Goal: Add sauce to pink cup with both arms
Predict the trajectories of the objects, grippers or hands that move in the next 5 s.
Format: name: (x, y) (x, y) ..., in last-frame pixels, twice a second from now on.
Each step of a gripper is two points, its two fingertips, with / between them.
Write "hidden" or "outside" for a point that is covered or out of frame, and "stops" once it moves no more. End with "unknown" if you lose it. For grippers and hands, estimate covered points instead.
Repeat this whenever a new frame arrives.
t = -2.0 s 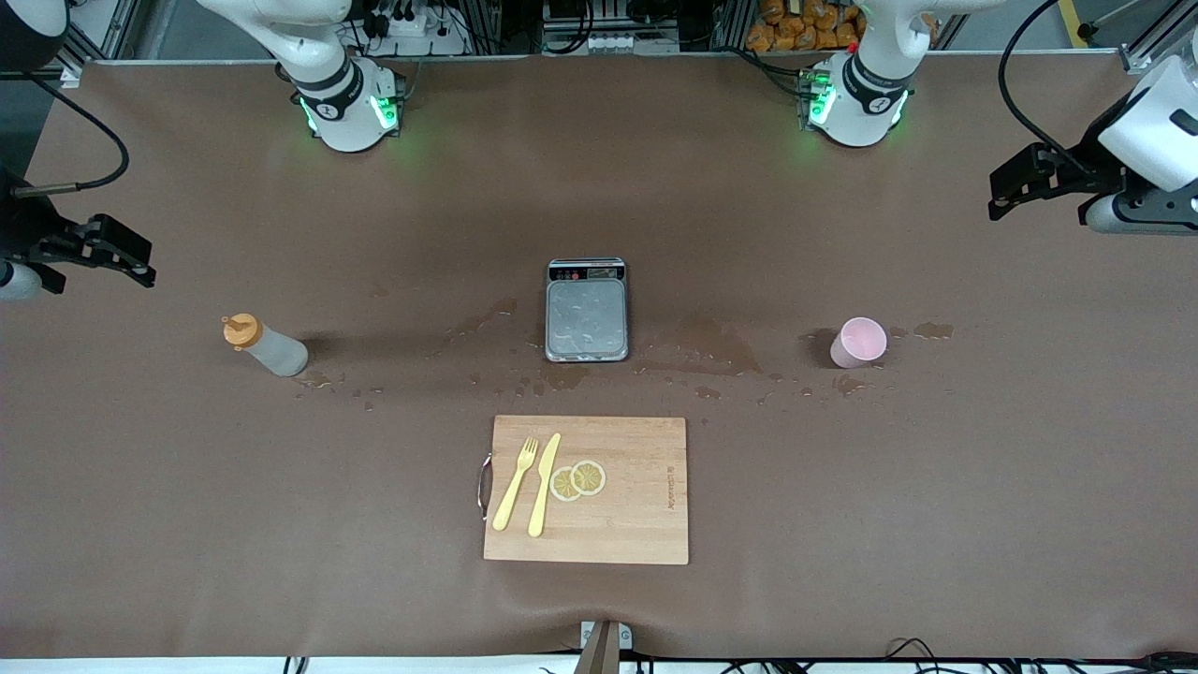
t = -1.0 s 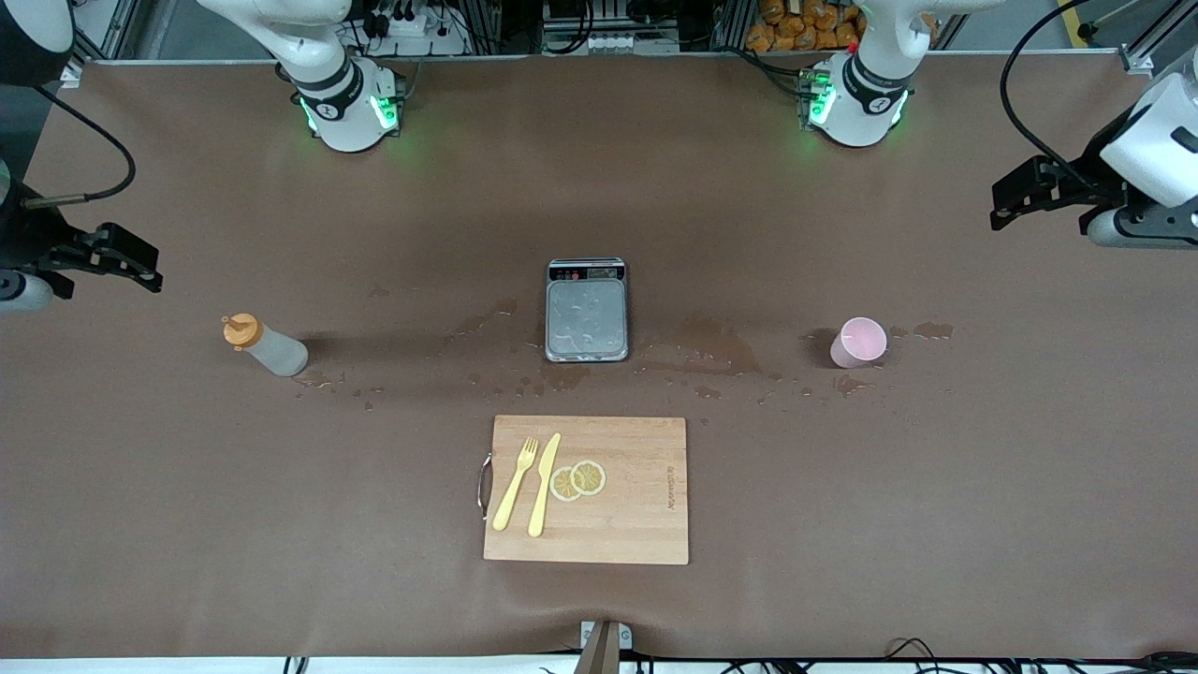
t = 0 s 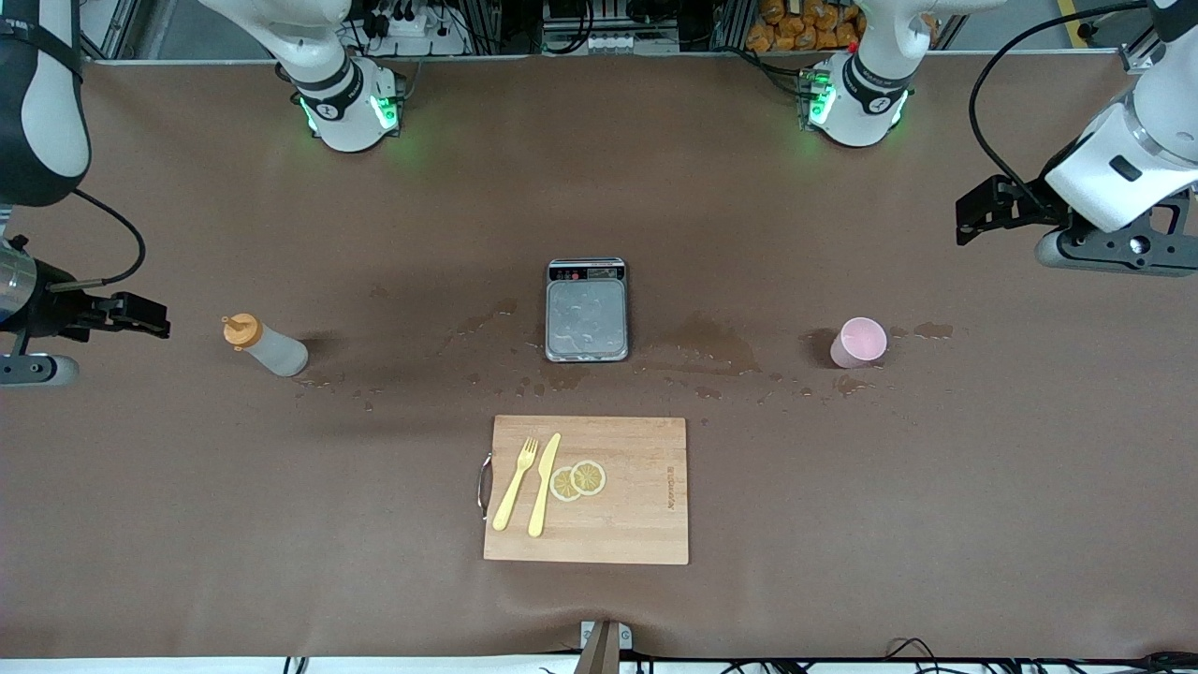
robot's left gripper: (961, 239)/(1040, 246) (961, 244)/(1040, 251) (951, 252)/(1028, 259) (939, 268)/(1013, 274) (927, 298)/(996, 303) (924, 316)/(989, 319) (921, 320)/(985, 322) (916, 324)/(979, 326) (899, 336)/(959, 338) (870, 349)/(927, 353) (865, 372)/(920, 373)
robot's right gripper: (90, 334)/(164, 331) (85, 346)/(164, 341) (59, 344)/(138, 343) (71, 324)/(128, 341) (104, 314)/(138, 346) (141, 316)/(150, 359) (188, 319)/(179, 364) (210, 327)/(203, 375) (226, 331)/(219, 379) (242, 333)/(238, 380) (255, 334)/(253, 381)

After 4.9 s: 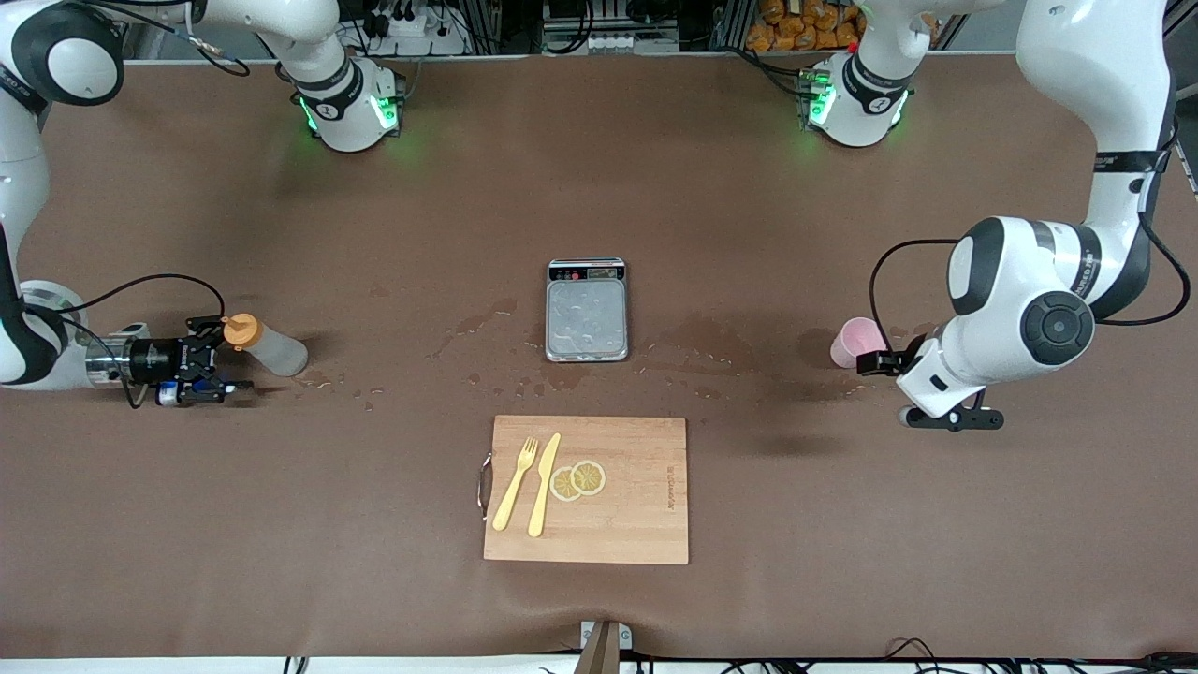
sauce bottle with orange cap: (268, 346) (270, 348) (270, 349) (272, 353) (273, 358) (275, 363) (271, 365) (271, 365) (271, 363) (241, 351) (245, 347)
pink cup: (857, 343) (857, 343) (857, 343) (857, 343) (857, 343) (857, 343) (856, 341) (853, 341) (845, 343) (768, 334) (652, 306)
robot's left gripper: (866, 370)/(921, 371) (861, 377)/(915, 375) (856, 385)/(908, 381) (856, 383)/(907, 378) (867, 362)/(917, 355) (859, 336)/(908, 330) (860, 331)/(907, 327) (862, 333)/(872, 331) (860, 342)/(863, 342) (784, 331)/(787, 331) (673, 301)/(676, 300)
robot's right gripper: (254, 334)/(251, 381) (267, 336)/(267, 383) (272, 335)/(273, 381) (281, 339)/(282, 374) (282, 344)/(284, 372) (287, 350)/(289, 375) (277, 351)/(280, 377) (281, 351)/(285, 377) (279, 351)/(284, 376) (248, 337)/(252, 362) (250, 333)/(255, 358)

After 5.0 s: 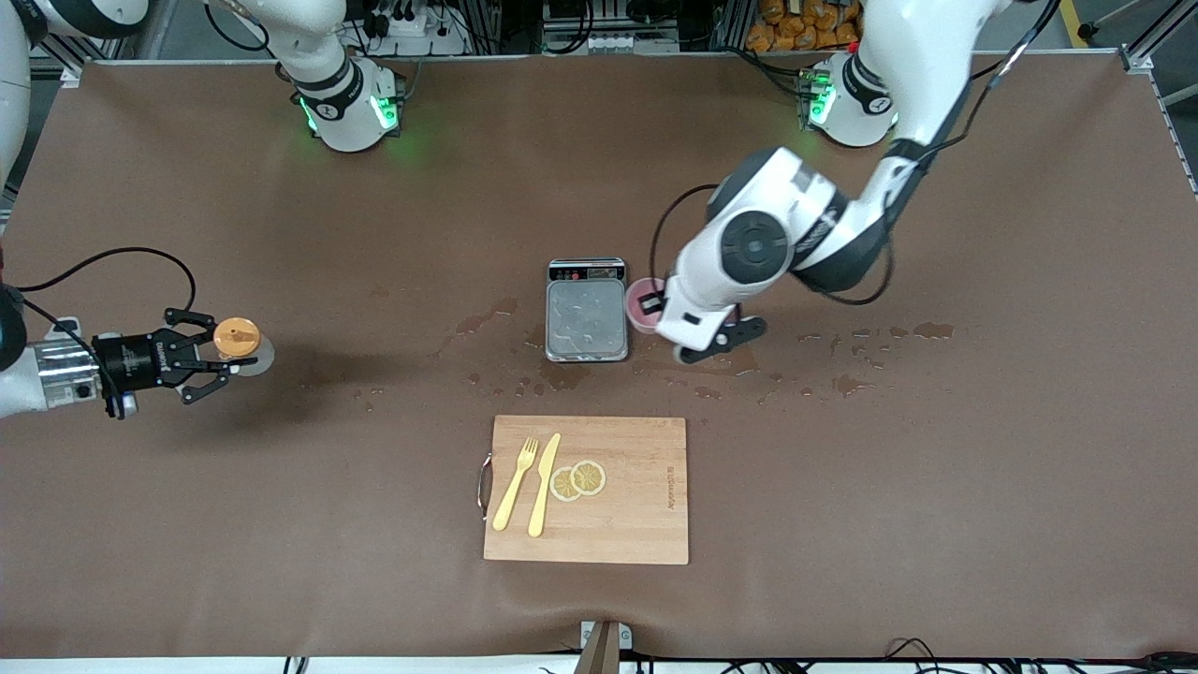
sauce bottle with orange cap: (245, 346) (260, 346) (277, 345) (294, 343) (310, 341) (335, 337) (366, 331) (399, 324) (431, 317) (462, 309) (479, 303)
pink cup: (648, 305) (597, 309) (575, 314) stops
robot's left gripper: (668, 300)/(671, 299) (596, 300)/(599, 299) (591, 307)/(594, 305) (583, 311)/(596, 304) (568, 322)/(611, 299) (597, 337)/(643, 309) (701, 361)/(749, 328) (774, 353)/(830, 329) (866, 322)/(927, 308) (894, 283)/(965, 282) (928, 242)/(1004, 238)
robot's right gripper: (250, 333)/(256, 358) (264, 333)/(271, 358) (279, 331)/(287, 355) (291, 331)/(299, 355) (303, 328)/(310, 352) (331, 323)/(338, 347) (368, 318)/(374, 342) (390, 311)/(395, 335) (409, 302)/(411, 327) (437, 289)/(437, 313) (455, 285)/(453, 308)

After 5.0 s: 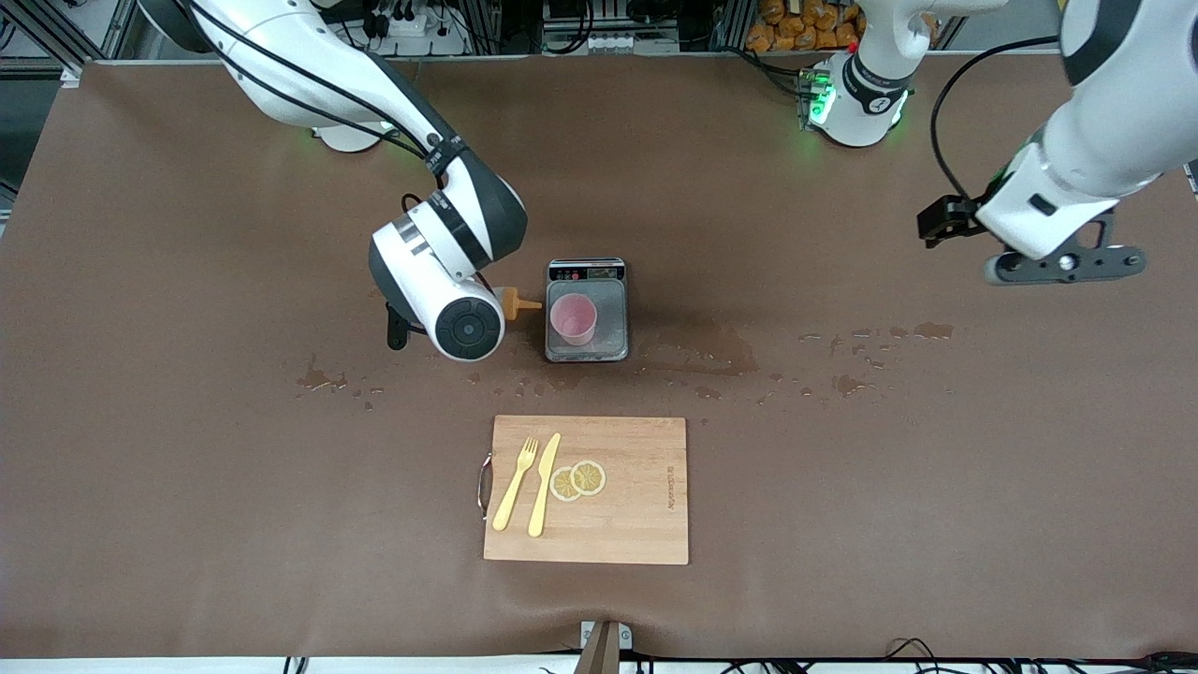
sauce bottle with orange cap: (479, 303) (476, 307) (489, 308) (505, 309) (506, 309) (487, 313) (463, 321) (426, 325) (351, 329) (286, 324) (249, 321)
robot's left gripper: (930, 241)/(1007, 237) (950, 236)/(1023, 229) (945, 241)/(1018, 236) (956, 237)/(1032, 238) (965, 248)/(1043, 257) stops
robot's right gripper: (455, 285)/(453, 308) (449, 289)/(447, 311) (455, 282)/(452, 305) (454, 278)/(451, 301) (456, 285)/(453, 308) (454, 287)/(451, 310) (439, 296)/(435, 319) (408, 303)/(408, 327) (345, 310)/(351, 336) (267, 310)/(277, 334) (245, 309)/(256, 330)

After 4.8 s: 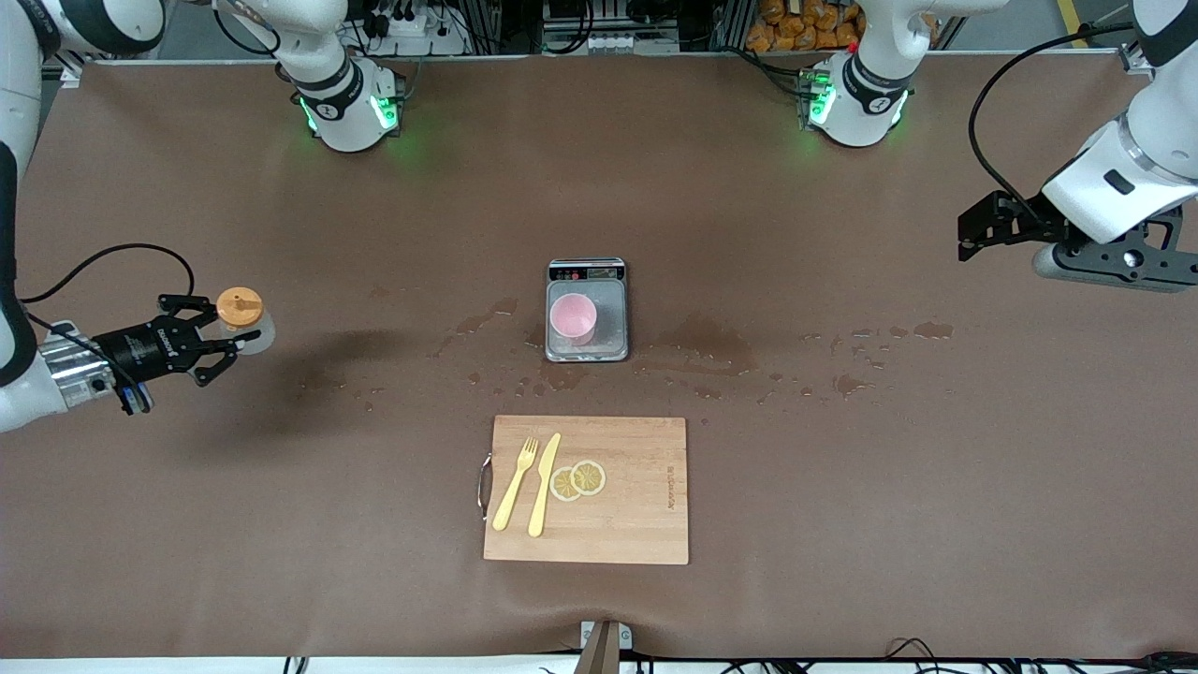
robot's right gripper: (248, 308)/(259, 330) (256, 311)/(265, 330) (265, 318)/(272, 336) (266, 319)/(273, 337) (252, 314)/(267, 354) (203, 313)/(221, 357) (182, 304)/(206, 348) (217, 291)/(255, 328) (257, 280)/(306, 310) (252, 296)/(319, 317) (153, 313)/(222, 316)

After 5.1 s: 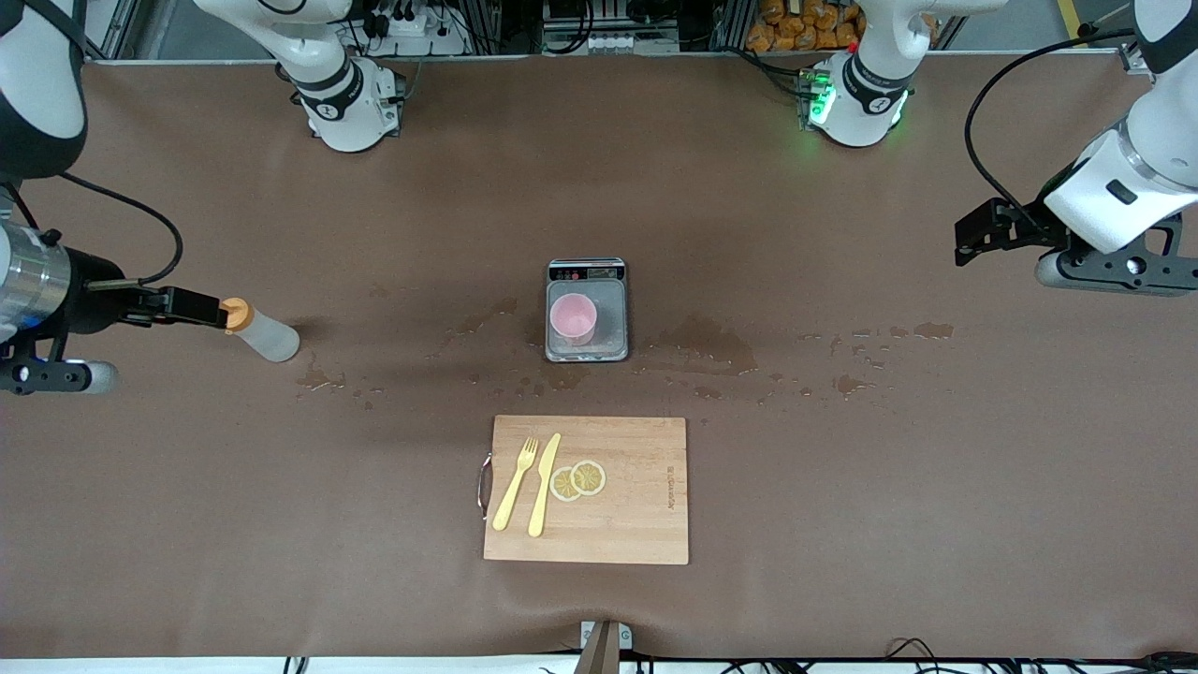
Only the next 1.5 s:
robot's right gripper: (154, 318)/(223, 319) (189, 292)/(257, 289) (171, 284)/(241, 282) (138, 282)/(212, 281)

